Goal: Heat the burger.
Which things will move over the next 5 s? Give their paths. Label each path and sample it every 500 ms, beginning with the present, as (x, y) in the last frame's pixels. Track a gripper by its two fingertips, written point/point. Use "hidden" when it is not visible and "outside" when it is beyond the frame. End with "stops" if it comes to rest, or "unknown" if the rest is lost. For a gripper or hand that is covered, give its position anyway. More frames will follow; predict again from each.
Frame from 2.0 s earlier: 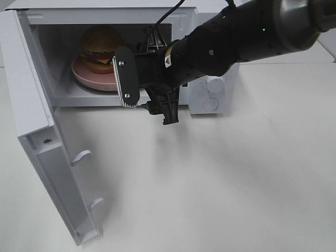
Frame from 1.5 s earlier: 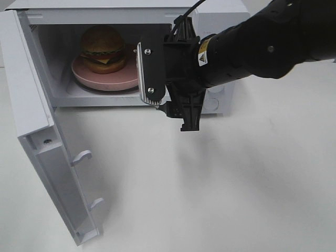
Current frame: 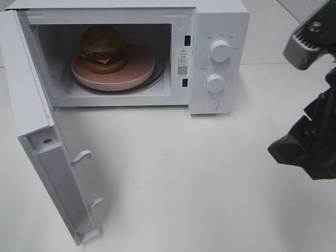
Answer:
right gripper: (269, 150)/(299, 123) (307, 150)/(328, 139) outside outside outside outside outside outside outside outside outside

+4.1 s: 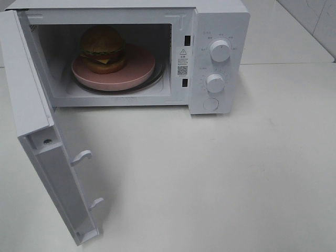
white microwave door: (43, 121) (43, 121) (43, 121) (43, 121) (43, 121) (59, 114) (78, 102) (105, 75) (107, 69) stops
left gripper: outside outside outside outside outside outside (49, 88)/(51, 93) (77, 66)/(80, 71) (103, 60)/(105, 65) (123, 51)/(126, 56) (142, 43)/(144, 48)

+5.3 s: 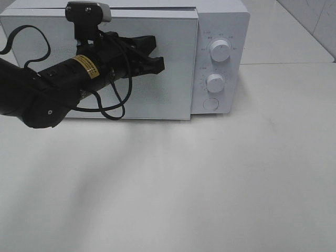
left gripper: (153, 39)/(155, 44) (169, 32)/(171, 37) (175, 49)/(177, 54) (192, 94)/(197, 98) (147, 85)/(152, 88) (101, 75)/(106, 79) (18, 84)/(22, 89) outside outside outside outside

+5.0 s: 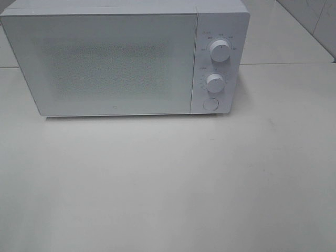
right gripper: outside outside outside outside outside outside outside outside (320, 58)/(335, 62) (303, 72)/(335, 75) (275, 83)/(322, 85)

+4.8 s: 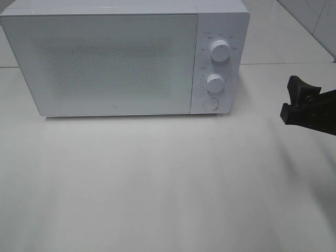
right gripper: (292, 80)/(335, 83) (249, 87)/(301, 88) (225, 88)/(279, 89) (216, 88)/(268, 88) (208, 89)/(257, 89) (205, 89)/(252, 88) (202, 88)/(248, 87) (199, 87)/(243, 87) (191, 87)/(235, 87) stops

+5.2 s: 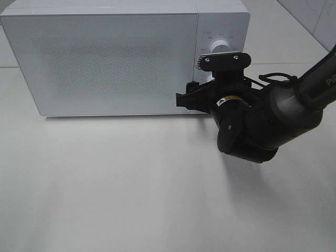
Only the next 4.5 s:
right gripper: (191, 86)/(234, 85) (194, 82)/(232, 81) (202, 81)/(227, 81) (206, 80)/(224, 83) (209, 77)/(222, 86) (212, 75)/(218, 90) (216, 74)/(214, 92) (218, 74)/(212, 91) (218, 74)/(212, 92) (216, 72)/(209, 94)

